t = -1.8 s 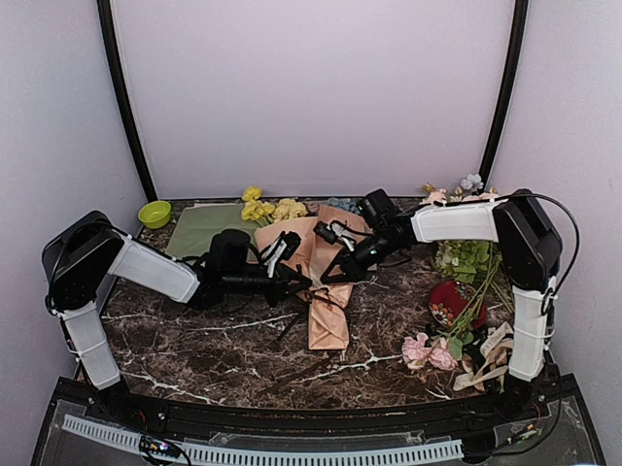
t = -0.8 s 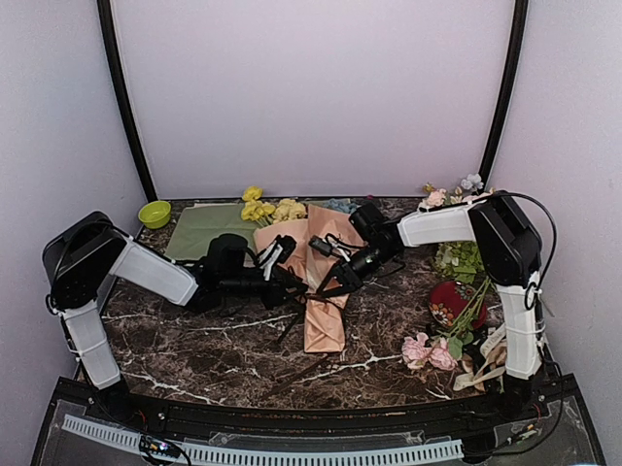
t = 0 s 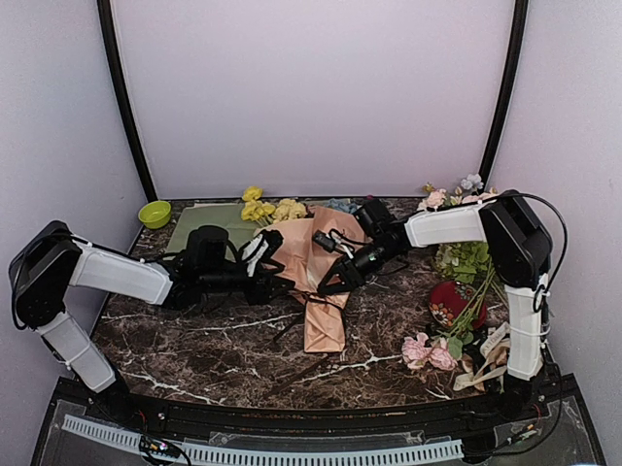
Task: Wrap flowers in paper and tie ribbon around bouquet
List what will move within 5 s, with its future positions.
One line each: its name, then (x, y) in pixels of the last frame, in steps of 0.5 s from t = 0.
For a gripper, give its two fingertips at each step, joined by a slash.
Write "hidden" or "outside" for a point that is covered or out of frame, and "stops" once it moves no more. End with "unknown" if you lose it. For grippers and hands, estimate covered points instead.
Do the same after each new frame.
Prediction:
robot's left gripper: (284, 269)/(293, 284) (298, 274)/(303, 294) (304, 277)/(309, 298) (308, 277)/(312, 297) (308, 283)/(312, 299) (308, 282)/(312, 299) (311, 285)/(315, 304) (312, 284)/(316, 297) (311, 278)/(314, 285) stops
robot's right gripper: (319, 293)/(320, 289) (319, 296)/(320, 293) (319, 287)/(319, 286) (318, 286)/(319, 282) (319, 295)/(320, 291) (318, 297)/(319, 296) (318, 295)/(319, 294) (318, 295)/(319, 294) (318, 292)/(319, 291) (323, 284)/(324, 279) (319, 269)/(321, 267)

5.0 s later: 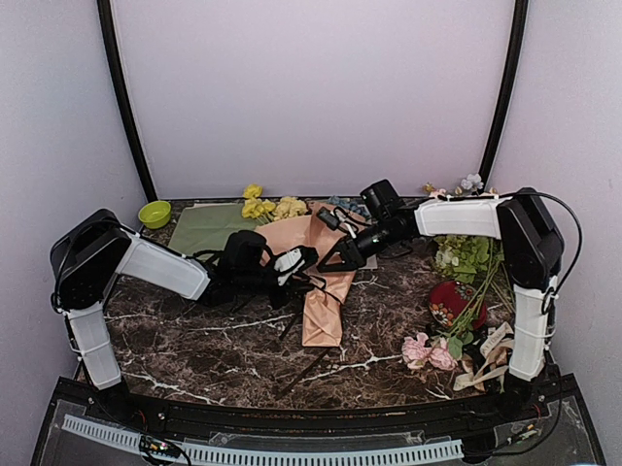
robot's left gripper: (309, 280)/(312, 287) (309, 280)/(312, 287) (309, 279)/(312, 287) (309, 280)/(312, 287) (306, 280)/(311, 291) (296, 273)/(304, 296) (287, 285)/(293, 306) (295, 289)/(300, 307) (298, 299)/(299, 301) (291, 303)/(291, 304) (279, 305)/(279, 306)
robot's right gripper: (319, 269)/(321, 267) (317, 279)/(318, 277) (316, 288)/(317, 286) (315, 288)/(316, 287) (315, 286)/(315, 285) (316, 283)/(316, 282) (317, 284)/(317, 284) (316, 282)/(316, 282) (316, 282)/(317, 281) (329, 277)/(329, 276) (353, 284)/(353, 284)

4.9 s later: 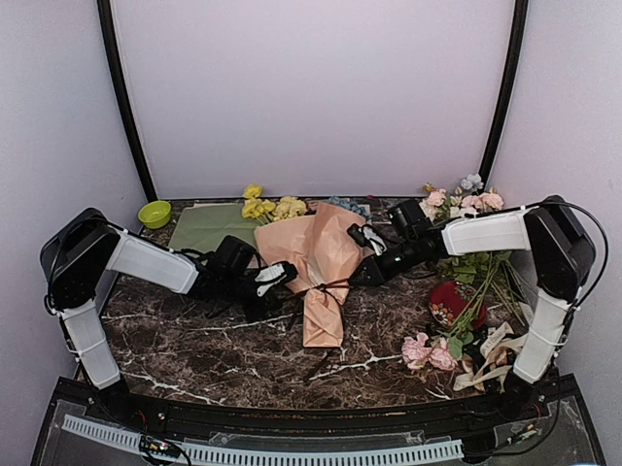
robot's left gripper: (280, 305)/(280, 306) (277, 303)/(277, 304) (278, 302)/(278, 302) (280, 302)/(280, 303) (281, 304)/(281, 304) (274, 295)/(282, 310) (255, 218)/(277, 234) (229, 217)/(256, 227) (225, 230)/(252, 235) (186, 231)/(221, 232) (138, 251)/(172, 241)
robot's right gripper: (350, 282)/(350, 281) (370, 299)/(371, 298) (375, 300)/(376, 300) (375, 303)/(376, 303) (376, 304)/(377, 304) (378, 292)/(387, 292) (412, 237)/(426, 236) (418, 241)/(433, 241) (414, 248)/(430, 248) (450, 232)/(482, 240) (474, 241)/(502, 255)

